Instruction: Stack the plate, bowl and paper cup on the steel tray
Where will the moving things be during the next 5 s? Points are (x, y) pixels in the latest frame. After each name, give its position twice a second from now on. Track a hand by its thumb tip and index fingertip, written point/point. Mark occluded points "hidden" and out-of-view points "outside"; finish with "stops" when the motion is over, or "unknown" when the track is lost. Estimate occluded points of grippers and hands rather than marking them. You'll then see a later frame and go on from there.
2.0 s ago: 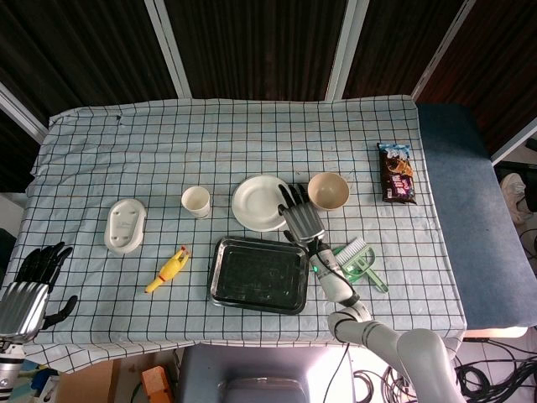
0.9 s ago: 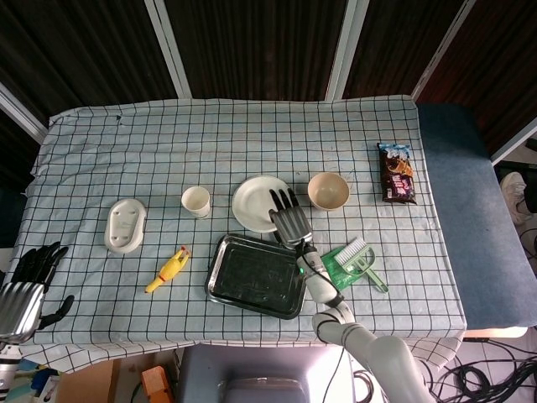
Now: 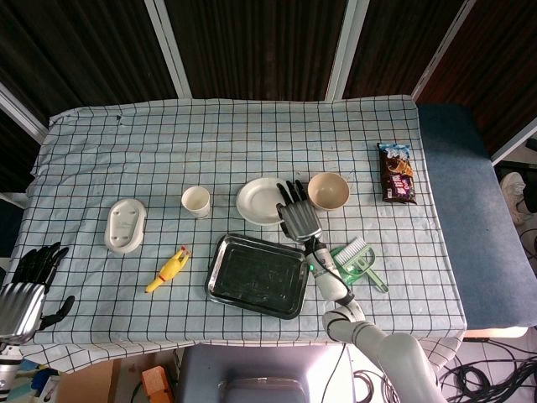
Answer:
white plate: (266, 201) (253, 227) (245, 271) (250, 275) (253, 272) (259, 269) stops
beige bowl: (328, 191) (328, 191) (328, 191) (328, 191) (328, 191) (328, 191) (328, 191) (328, 191) (323, 191) (302, 203) (257, 254)
right robot hand: (282, 222)/(280, 215) (268, 236)/(266, 231) (263, 290)/(258, 283) (267, 295)/(258, 282) (274, 284)/(259, 262) (293, 253)/(280, 229) (314, 223)/(303, 195) (332, 212)/(326, 193) (328, 211)/(324, 199) (307, 226)/(304, 215) (270, 277)/(262, 267)

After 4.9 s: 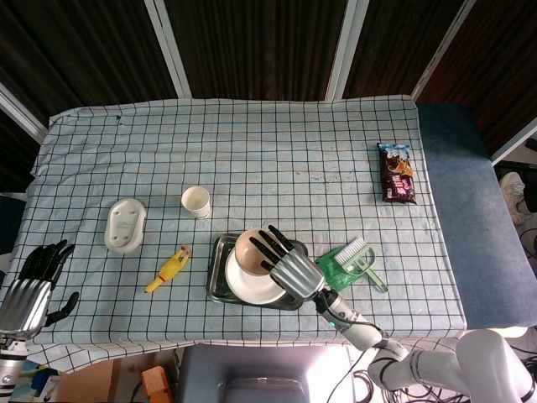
beige bowl: (258, 252) (256, 263) stops
white paper cup: (196, 201) (196, 201) (196, 201) (196, 201) (196, 201) (196, 201) (196, 201) (196, 201) (199, 201) (207, 203) (221, 227)
left robot hand: (76, 293)/(74, 246) (72, 294)/(68, 247) (73, 295)/(70, 247) (75, 296)/(72, 249) (112, 278)/(114, 236) (154, 250)/(158, 214) (180, 231)/(185, 201) (193, 221)/(198, 202) (197, 215)/(200, 206) (202, 215)/(204, 209) (212, 241)/(217, 235)
right robot hand: (271, 275)/(263, 264) (267, 285)/(259, 275) (270, 284)/(257, 270) (290, 281)/(272, 257) (401, 282)/(401, 240) (457, 281)/(470, 234) (465, 280)/(479, 233) (468, 280)/(483, 232) (468, 282)/(482, 233) (465, 283)/(478, 234) (461, 284)/(473, 234)

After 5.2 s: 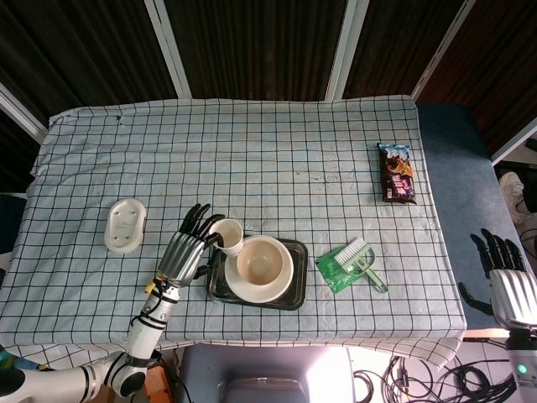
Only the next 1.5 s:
white paper cup: (227, 237) (240, 252) (250, 259) (256, 259)
left robot hand: (216, 252)/(222, 245) (232, 264)/(235, 259) (238, 270)/(244, 258) (237, 270)/(249, 244)
right robot hand: (460, 284)/(472, 234) (465, 281)/(478, 233) (471, 279)/(486, 230) (475, 277)/(493, 228)

